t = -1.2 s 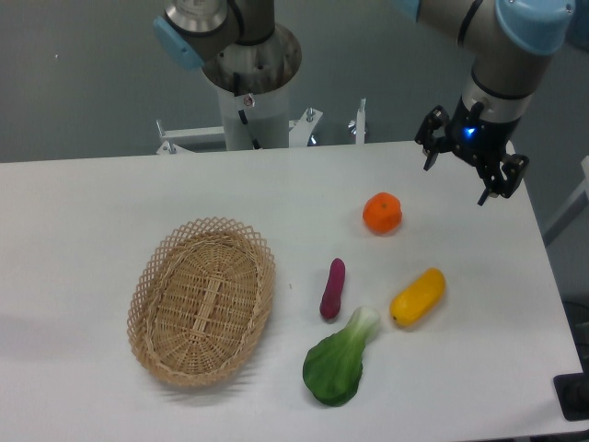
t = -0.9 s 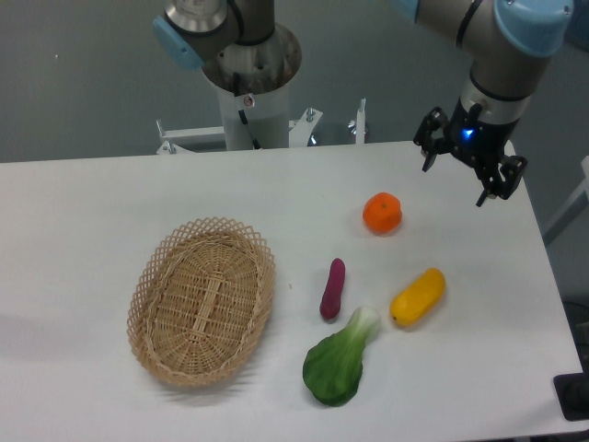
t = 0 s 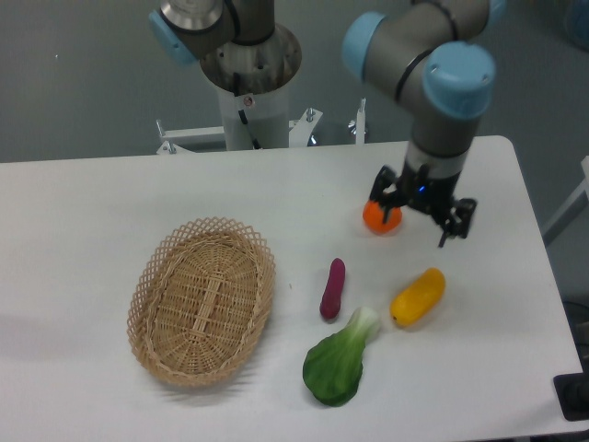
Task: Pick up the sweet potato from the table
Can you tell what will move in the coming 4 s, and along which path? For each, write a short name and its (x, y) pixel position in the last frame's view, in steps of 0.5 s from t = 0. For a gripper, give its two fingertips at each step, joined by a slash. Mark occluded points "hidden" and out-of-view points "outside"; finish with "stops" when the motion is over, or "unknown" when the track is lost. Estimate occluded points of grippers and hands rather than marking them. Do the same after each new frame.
purple sweet potato: (332, 289) (332, 289) (332, 289) (332, 289) (332, 289) (338, 290) (355, 283) (382, 271) (412, 224)
gripper: (440, 240)/(388, 220) (376, 270)/(329, 251) (358, 284)/(315, 266) (358, 292)/(315, 276) (358, 293)/(325, 281) (349, 292)/(338, 288) (358, 283)/(347, 277) (391, 272)/(378, 266) (422, 229)/(409, 221)

